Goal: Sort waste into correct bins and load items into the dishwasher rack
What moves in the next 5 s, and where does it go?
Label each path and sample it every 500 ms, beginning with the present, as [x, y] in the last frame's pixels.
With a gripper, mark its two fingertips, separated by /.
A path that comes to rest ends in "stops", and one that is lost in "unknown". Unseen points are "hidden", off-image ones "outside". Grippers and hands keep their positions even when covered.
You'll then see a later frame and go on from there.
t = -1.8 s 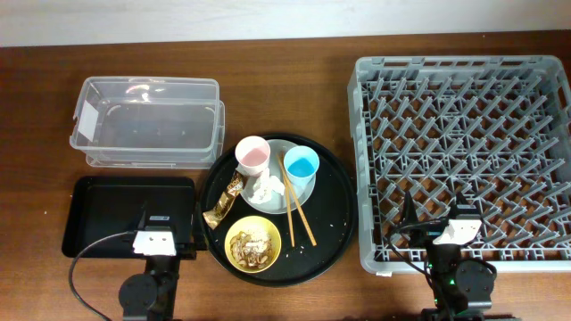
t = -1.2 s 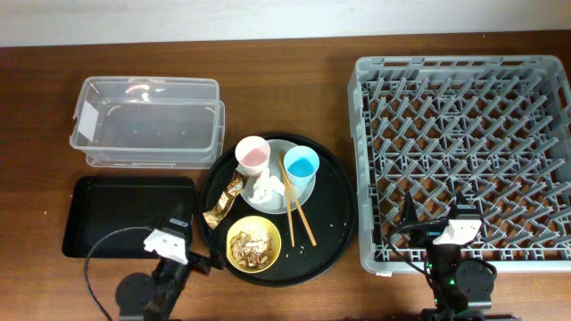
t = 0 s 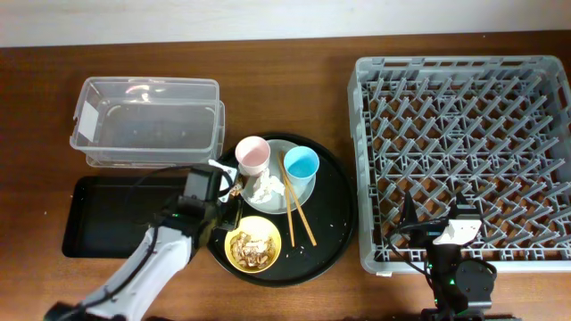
gold snack wrapper: [224, 200] hidden hidden [155, 136] [154, 136] [153, 136] [153, 136] [153, 136] hidden [139, 136] [139, 136]
crumpled white napkin: [266, 187] [266, 187] [266, 187] [266, 187] [266, 187] [266, 187] [266, 187] [267, 175] [193, 106] [174, 118] [173, 133]
robot's left gripper: [214, 199]/[239, 205] [220, 193]/[240, 198] [214, 155]/[214, 155] [170, 101]/[171, 101] [170, 124]/[215, 120] [233, 194]/[274, 196] [255, 189]/[282, 191] [260, 188]/[260, 188] [176, 104]/[176, 104] [179, 107]/[211, 100] [255, 204]/[288, 213]

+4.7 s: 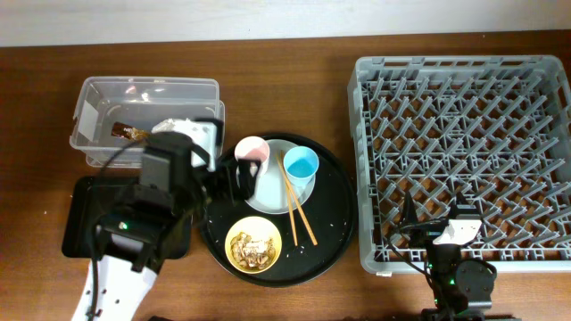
yellow bowl: [252, 244] [252, 244] [252, 244] [252, 244] [252, 243] [245, 232] [227, 214] [109, 199] [138, 179] [136, 181] [204, 203]
food scraps: [251, 249] [251, 249] [251, 249] [251, 249] [251, 249] hidden [225, 219] [107, 205] [137, 218] stops
robot's left gripper: [213, 157]/[256, 158] [255, 226]/[268, 227] [275, 241]/[283, 242] [276, 244]/[284, 245] [279, 243]/[280, 243] [276, 243]/[280, 244] [253, 215]/[253, 215] [128, 183]/[128, 183] [133, 176]/[133, 176] [119, 182]/[119, 182] [219, 181]/[219, 181]

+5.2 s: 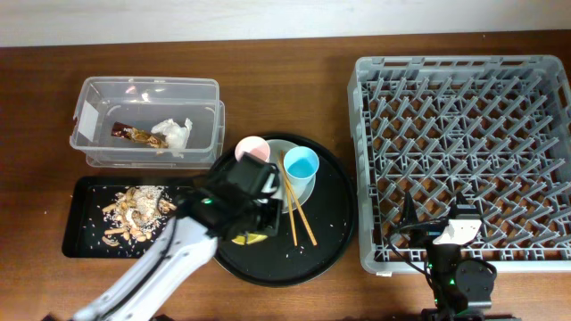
yellow bowl: [249, 218] [258, 229] [263, 236] stops
pink cup: [252, 155] [252, 155] [254, 157] [248, 148] [260, 156] [287, 176] [311, 186] [330, 193] [329, 185] [328, 169] [376, 128]
robot's left gripper: [271, 215]/[271, 215] [270, 215]/[290, 218] [234, 160]/[250, 157] [237, 135]/[237, 135] [228, 138]/[228, 138] [294, 171]/[294, 171] [320, 184]/[320, 184] [320, 182]/[320, 182] [320, 180]/[321, 185] [259, 123]/[281, 127] [206, 147]/[245, 137]
robot's right gripper: [408, 193]/[454, 194] [408, 193]/[454, 194] [408, 193]/[454, 194] [408, 193]/[454, 194] [375, 227]/[409, 196] [363, 233]/[362, 188] [337, 230]/[337, 183] [336, 222]/[334, 190] [336, 216]/[335, 187] [334, 200]/[334, 173] [404, 120]/[429, 121]

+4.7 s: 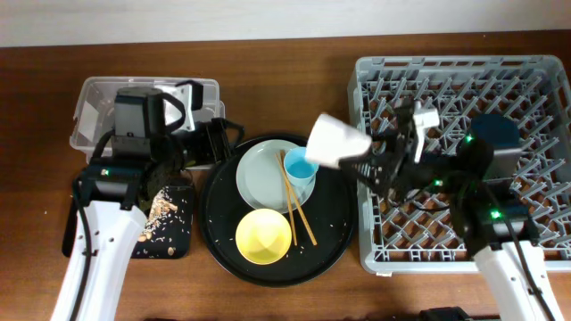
pink cup: [338, 143] [401, 118] [391, 141] [388, 143] [385, 151] [385, 151] [385, 151] [385, 151] [385, 151] hidden hidden
blue cup: [301, 165] [301, 165] [301, 165] [301, 165] [301, 165] [301, 165] [300, 164] [287, 154] [263, 134] [317, 148] [315, 144]
robot's left gripper: [217, 134]/[243, 129] [206, 147]/[245, 138] [206, 147]/[245, 138] [206, 147]/[245, 138] [206, 147]/[245, 138] [273, 151]/[306, 150] [279, 162]/[291, 161] [278, 145]/[278, 145] [240, 127]/[240, 127] [305, 139]/[305, 139] [304, 136]/[305, 141]
robot's right gripper: [342, 161]/[349, 145] [396, 124]/[419, 126] [386, 143]/[411, 144] [384, 143]/[409, 143] [362, 141]/[394, 139] [353, 144]/[394, 140] [353, 144]/[393, 139] [353, 143]/[394, 139] [340, 154]/[359, 141] [330, 173]/[321, 143] [327, 166]/[322, 147]

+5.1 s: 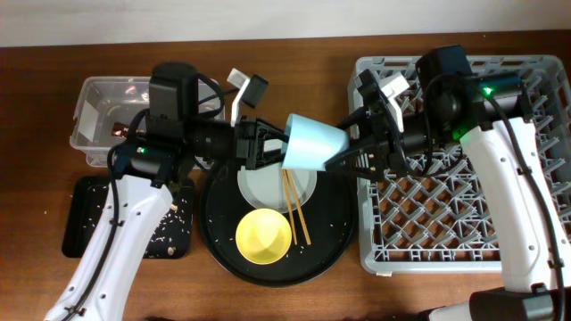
blue cup: [315, 144] [326, 122] [352, 114] [383, 109] [402, 104] stops
wooden chopstick: [295, 198] [295, 198] [295, 198] [295, 198] [295, 198] [297, 197] [300, 195] [302, 195] [324, 177] [434, 149] [424, 154]
robot's left gripper: [303, 144]/[304, 148] [254, 128]/[276, 131] [227, 138]/[269, 140] [227, 138]/[269, 140] [223, 136]/[264, 136] [116, 151]/[158, 130] stops
robot's right gripper: [326, 164]/[322, 144] [333, 152]/[333, 132] [399, 85]/[422, 82] [392, 97]/[420, 94] [349, 116]/[379, 117] [292, 183]/[302, 178] [294, 191]/[302, 187] [296, 193]/[303, 190] [302, 159]/[302, 159] [425, 143]/[426, 143] [435, 151]/[439, 151]

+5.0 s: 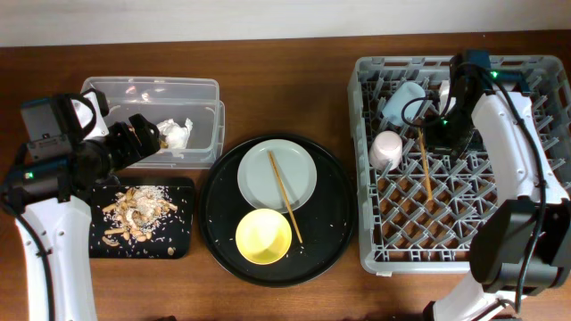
wooden chopstick: [424, 154] [417, 162] stops
wooden chopstick: [285, 197] [285, 197] [285, 197] [294, 184] [440, 164] [435, 169] [430, 174] [426, 178] stops
robot's right gripper: [435, 151]/[439, 151] [361, 139]/[367, 140] [274, 185]/[286, 179] [285, 182]/[285, 182] [434, 154]/[434, 154] [420, 159]/[432, 159] [310, 171]/[326, 167] [209, 262]/[238, 232] [235, 260]/[243, 252] [247, 260]/[250, 256] [240, 244]/[241, 244]

